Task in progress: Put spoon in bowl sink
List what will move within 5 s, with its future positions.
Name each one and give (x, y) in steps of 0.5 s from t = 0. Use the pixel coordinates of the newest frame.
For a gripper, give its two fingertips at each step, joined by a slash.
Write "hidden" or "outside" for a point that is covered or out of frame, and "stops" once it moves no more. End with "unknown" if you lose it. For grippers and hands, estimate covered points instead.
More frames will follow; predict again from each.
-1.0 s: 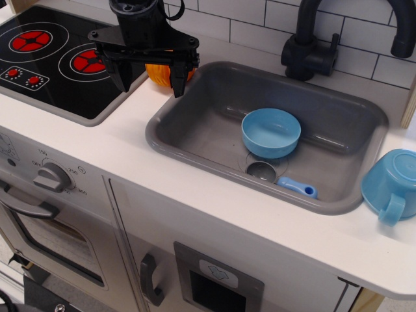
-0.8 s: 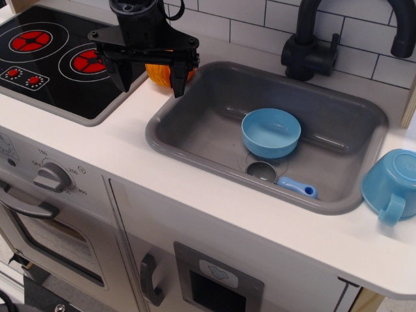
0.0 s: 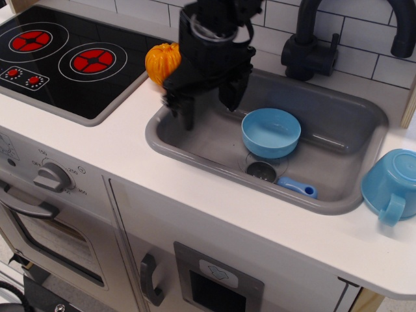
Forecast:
gray spoon with blue handle: (281, 180) (281, 180) (281, 180) (281, 180) (281, 179) (281, 176) (281, 174) (283, 152) (285, 118) (285, 112) (282, 110)
black gripper: (188, 129)/(232, 111) (263, 150)/(291, 120) (304, 185)/(324, 151) (308, 195)/(326, 162) (311, 200)/(328, 170) (312, 200)/(327, 174) (314, 199)/(327, 178) (316, 177)/(330, 160) (317, 142)/(335, 128) (314, 135)/(331, 122) (307, 132)/(325, 119)

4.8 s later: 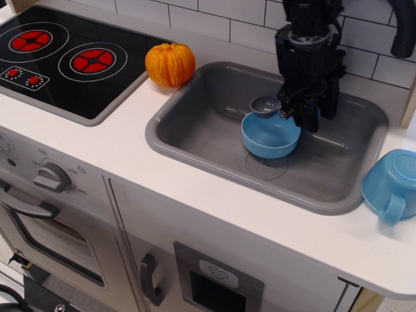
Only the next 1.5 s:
gray spoon with blue handle: (285, 109) (279, 115) (281, 129) (281, 129)
black gripper: (311, 131)/(329, 118) (302, 135)/(323, 119) (297, 141)/(328, 118) (289, 118)/(321, 90)

